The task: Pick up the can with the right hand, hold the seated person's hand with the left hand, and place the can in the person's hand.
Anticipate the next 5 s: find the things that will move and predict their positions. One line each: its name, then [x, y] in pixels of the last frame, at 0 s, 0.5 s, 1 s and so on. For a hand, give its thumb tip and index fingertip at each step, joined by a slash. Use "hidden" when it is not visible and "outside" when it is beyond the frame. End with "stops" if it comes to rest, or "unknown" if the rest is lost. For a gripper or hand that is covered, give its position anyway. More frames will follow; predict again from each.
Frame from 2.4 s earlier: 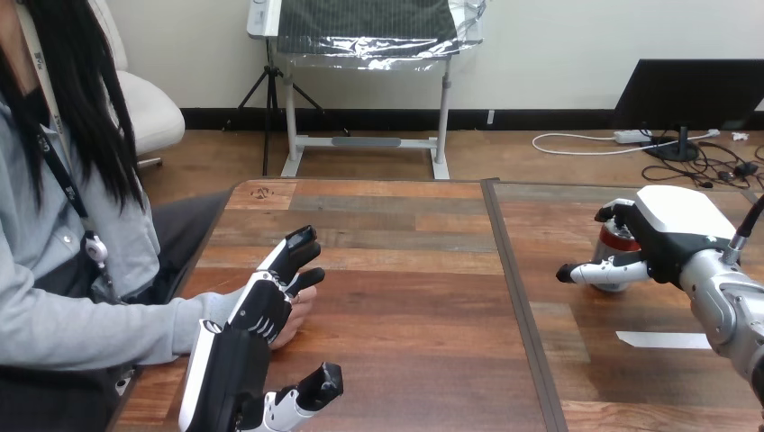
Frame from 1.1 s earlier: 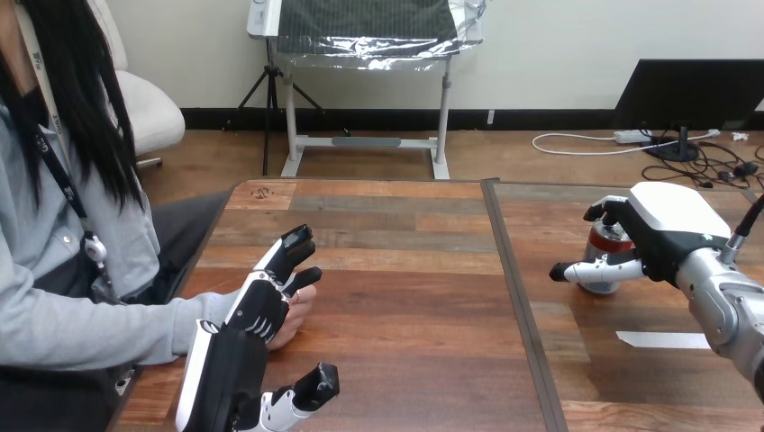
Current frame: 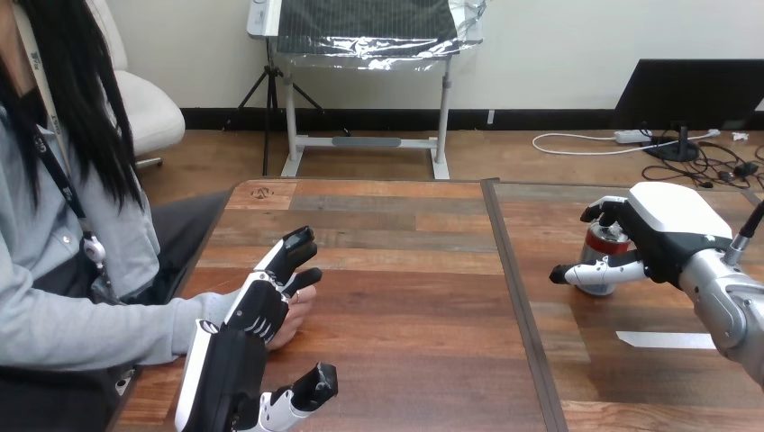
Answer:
left robot hand: [330, 374]/[308, 232] [331, 374]/[309, 233] [331, 374]/[309, 233] [332, 373]/[311, 233] [333, 372]/[313, 233] [336, 372]/[315, 232] [339, 371]/[318, 231] [342, 371]/[321, 230] stops
right robot hand: [553, 276]/[583, 218] [555, 278]/[583, 220] [552, 280]/[578, 222] [553, 282]/[577, 224] [555, 284]/[577, 226] [556, 285]/[577, 226] [558, 287]/[577, 227] [558, 288]/[577, 228] [557, 289]/[575, 228] stops

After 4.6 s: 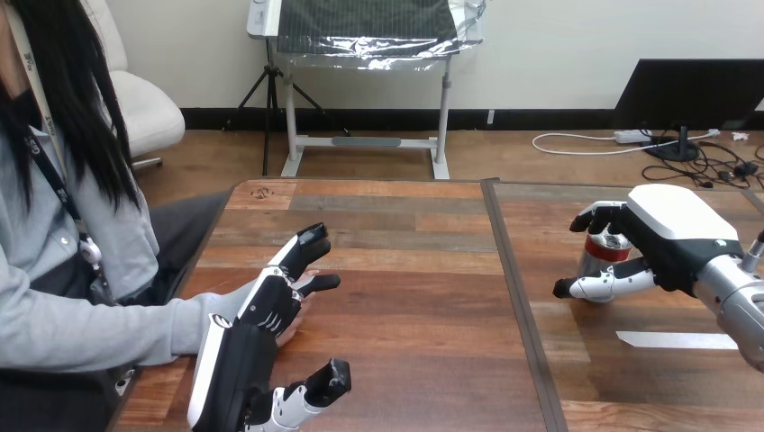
silver and red can: [603, 265] [603, 265] [603, 265] [602, 268] [601, 271] [600, 274] [597, 277] [589, 278] [586, 278] stops
right robot hand: [556, 289]/[572, 228] [557, 292]/[571, 230] [557, 293]/[571, 230] [557, 291]/[570, 229] [557, 289]/[570, 227] [557, 287]/[569, 226] [558, 293]/[565, 232] [555, 300]/[557, 236] [552, 304]/[553, 237] [550, 306]/[549, 237] [547, 307]/[545, 238]

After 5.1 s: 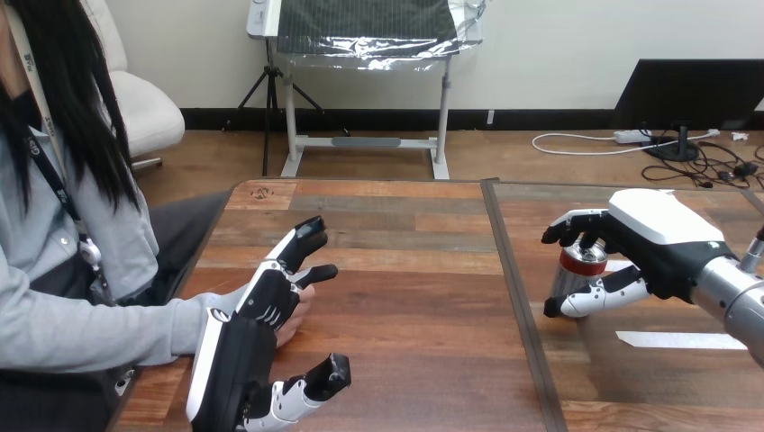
right robot hand: [547, 308]/[544, 239] [548, 303]/[546, 233] [549, 299]/[547, 228] [551, 293]/[551, 220] [556, 285]/[557, 208] [569, 262]/[576, 181] [593, 217]/[612, 130] [589, 216]/[620, 131] [585, 216]/[626, 136] [582, 220]/[627, 151] [584, 225]/[633, 166]

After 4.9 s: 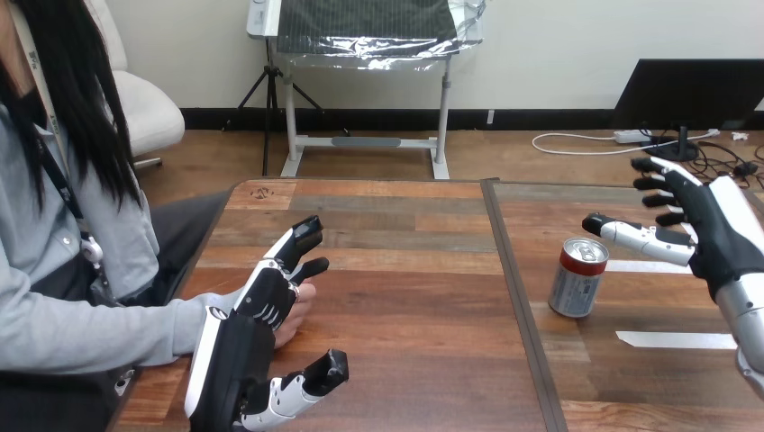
left robot hand: [340, 358]/[318, 221] [338, 362]/[313, 222] [337, 369]/[313, 228] [336, 375]/[313, 234] [333, 377]/[311, 236] [332, 379]/[312, 237] stops
right robot hand: [585, 223]/[634, 162] [580, 229]/[629, 177] [576, 234]/[622, 186] [572, 243]/[617, 197] [565, 253]/[609, 211] [561, 256]/[605, 217] [553, 265]/[598, 226] [547, 271]/[592, 231] [546, 272]/[590, 232] [544, 273]/[589, 233] [540, 278]/[584, 233]

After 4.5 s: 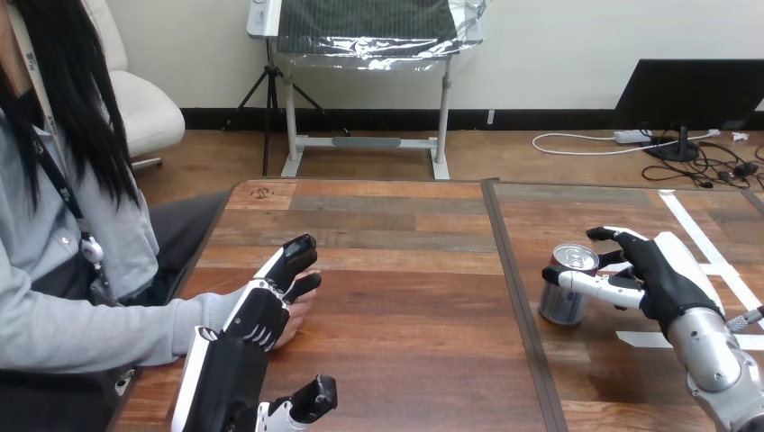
right robot hand: [544, 273]/[589, 233] [540, 278]/[584, 233] [537, 283]/[580, 233] [532, 290]/[574, 234] [529, 302]/[564, 238] [534, 304]/[571, 243] [542, 305]/[585, 250] stops

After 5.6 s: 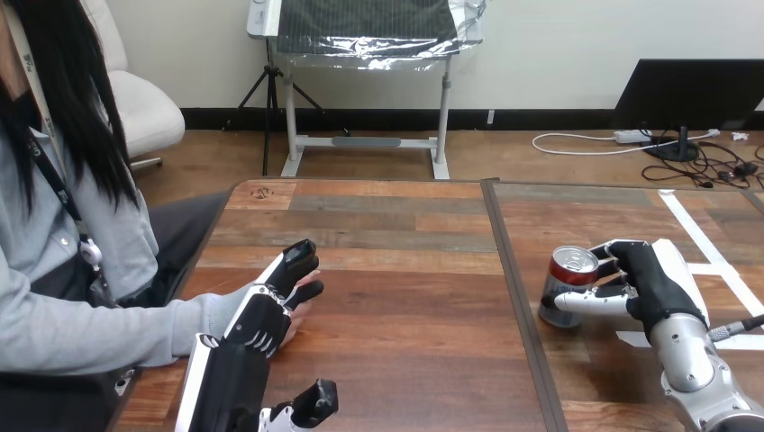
silver and red can: [568, 288] [567, 288] [567, 288] [559, 279] [552, 275] [548, 276] [543, 277] [541, 277] stops
left robot hand: [331, 388]/[312, 245] [326, 378]/[296, 241] [312, 359]/[257, 232] [314, 340]/[228, 211] [310, 323]/[205, 196] [297, 311]/[193, 188] [284, 300]/[181, 180] [285, 301]/[195, 180] [286, 303]/[208, 179] [286, 304]/[221, 179] [288, 302]/[226, 174]
right robot hand: [543, 301]/[586, 253] [542, 298]/[578, 251] [541, 298]/[575, 249] [535, 292]/[569, 240] [530, 286]/[561, 234] [526, 283]/[554, 233] [523, 280]/[546, 233] [521, 280]/[544, 233] [519, 280]/[542, 233] stops
person's hand: [319, 271]/[313, 296] [319, 272]/[313, 296] [319, 272]/[313, 296] [319, 272]/[313, 296] [322, 275]/[315, 298] [330, 283]/[321, 304] [338, 290]/[327, 309] [340, 292]/[328, 310] [342, 293]/[329, 311] [344, 295]/[331, 311] [348, 298]/[333, 313]

